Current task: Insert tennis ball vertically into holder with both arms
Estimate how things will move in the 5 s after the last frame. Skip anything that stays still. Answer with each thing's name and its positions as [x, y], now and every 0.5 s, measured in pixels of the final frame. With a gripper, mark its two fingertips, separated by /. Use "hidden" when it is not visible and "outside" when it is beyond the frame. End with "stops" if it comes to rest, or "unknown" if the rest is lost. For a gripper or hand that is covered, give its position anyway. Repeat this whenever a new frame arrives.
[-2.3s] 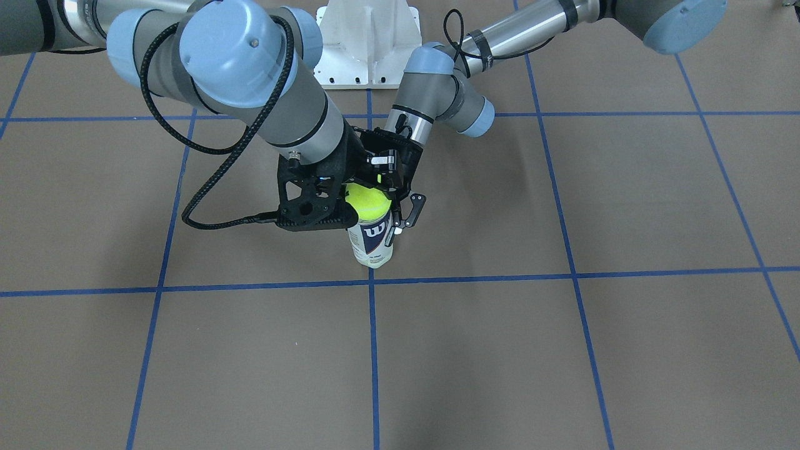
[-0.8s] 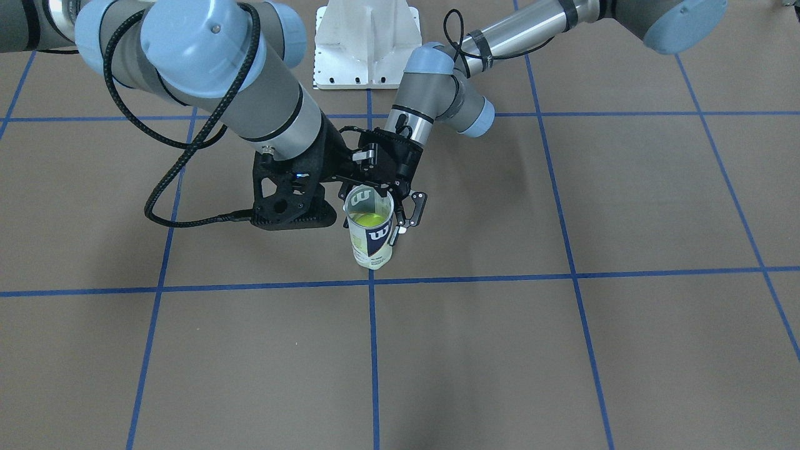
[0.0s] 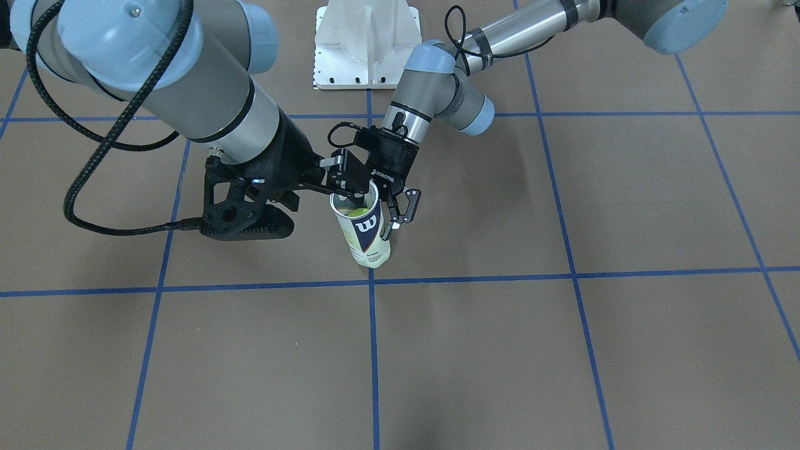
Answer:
robot's left gripper: [383, 238]/[341, 218] [379, 232]/[337, 211] [381, 232]/[339, 211] [388, 236]/[346, 216] [394, 238]/[352, 219] [407, 233]/[367, 215] [413, 208]/[375, 188] [446, 164]/[408, 141] [552, 183]/[505, 164] [689, 212]/[635, 200] outside/[771, 228]
robot's right gripper: [362, 201]/[302, 206] [353, 204]/[292, 209] [350, 206]/[289, 210] [351, 205]/[290, 210] [351, 205]/[290, 210] [349, 205]/[287, 211] [343, 206]/[281, 211] [306, 212]/[244, 218] [179, 243]/[119, 254] [38, 265]/outside outside

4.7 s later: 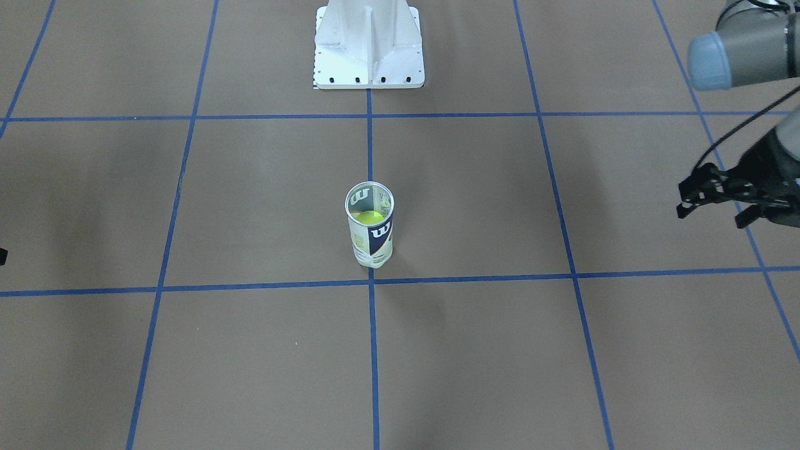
robot's left gripper: [737, 223]/[683, 213] outside/[796, 234] outside outside outside outside outside outside outside stops
robot's right gripper: [3, 261]/outside outside outside outside outside outside outside outside outside outside outside

